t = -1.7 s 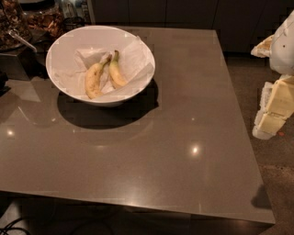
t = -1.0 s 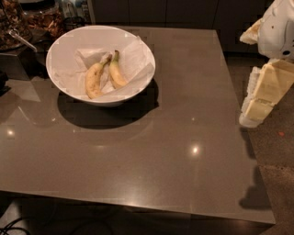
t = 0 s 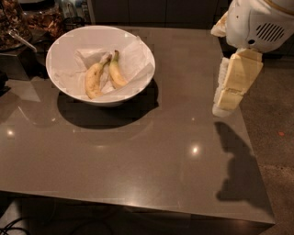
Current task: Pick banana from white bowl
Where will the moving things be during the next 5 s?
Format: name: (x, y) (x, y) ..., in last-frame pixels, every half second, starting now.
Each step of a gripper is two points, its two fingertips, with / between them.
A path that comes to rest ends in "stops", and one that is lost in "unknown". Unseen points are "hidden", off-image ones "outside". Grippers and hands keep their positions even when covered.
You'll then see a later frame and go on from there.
robot gripper: (220, 113)/(212, 32) (191, 104)/(185, 29) (162, 95)/(158, 27) (146, 86)/(151, 27) (125, 74)/(137, 25) (115, 71)/(136, 28) (105, 68)/(134, 31) (100, 68)/(128, 42) (105, 71)/(129, 55) (106, 74)/(130, 59) (108, 78)/(131, 63)

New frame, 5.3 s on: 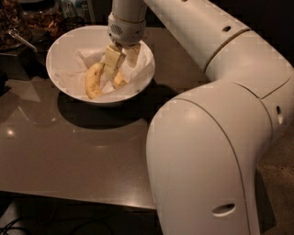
robot gripper: (108, 80)/(131, 66) (104, 83)/(124, 69) (105, 85)/(119, 75) (107, 83)/(119, 75) (107, 83)/(119, 75) (106, 84)/(119, 75) (106, 85)/(119, 75) (103, 86)/(122, 72) (99, 84)/(131, 62) (97, 83)/(136, 56) (97, 83)/(133, 58)

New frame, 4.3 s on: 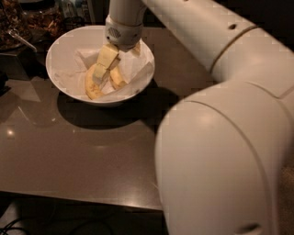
yellow banana with green stem: (118, 74) (118, 74) (118, 74) (118, 74) (118, 74) (118, 75) (118, 75) (119, 75) (119, 71) (118, 66) (118, 61)
robot gripper: (96, 83)/(137, 55) (97, 83)/(134, 57) (97, 83)/(130, 59) (100, 84)/(127, 64) (104, 84)/(128, 69) (105, 88)/(127, 77) (105, 90)/(125, 80) (111, 88)/(125, 80) (113, 83)/(124, 75) (113, 76)/(124, 69) (113, 70)/(123, 62)

